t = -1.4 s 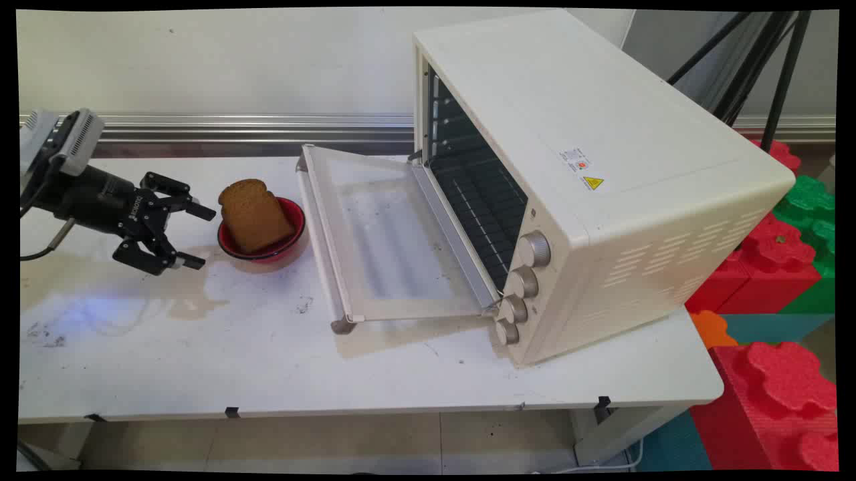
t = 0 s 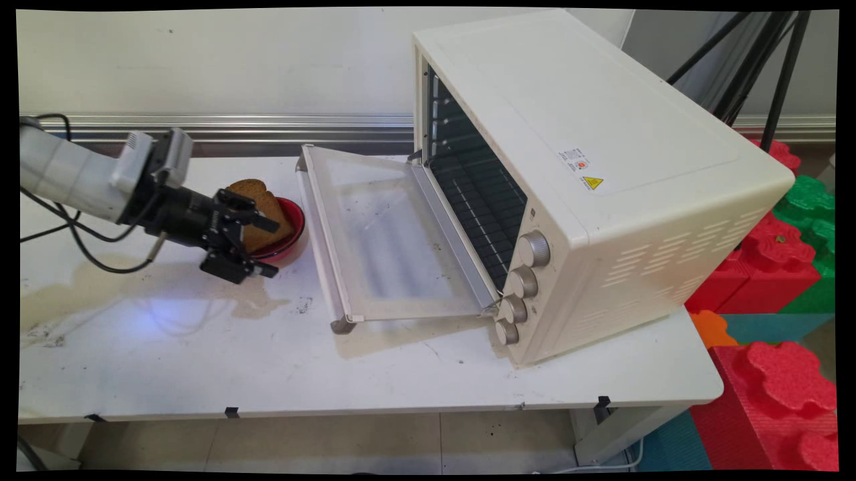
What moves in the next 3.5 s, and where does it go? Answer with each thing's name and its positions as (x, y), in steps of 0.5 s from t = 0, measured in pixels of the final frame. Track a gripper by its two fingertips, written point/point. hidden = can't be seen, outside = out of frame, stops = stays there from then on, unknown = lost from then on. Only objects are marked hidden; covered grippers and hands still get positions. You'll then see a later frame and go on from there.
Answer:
glass oven door: (389, 235) (389, 235) (389, 235) (389, 235) (389, 235) (390, 234) (393, 228) (399, 218)
black robot gripper: (278, 227)/(276, 273) (291, 237)/(290, 282) (304, 251)/(303, 282) (314, 263)/(312, 273) (316, 261)/(315, 269) (320, 252)/(319, 259) (324, 235)/(323, 243) (338, 215)/(337, 222)

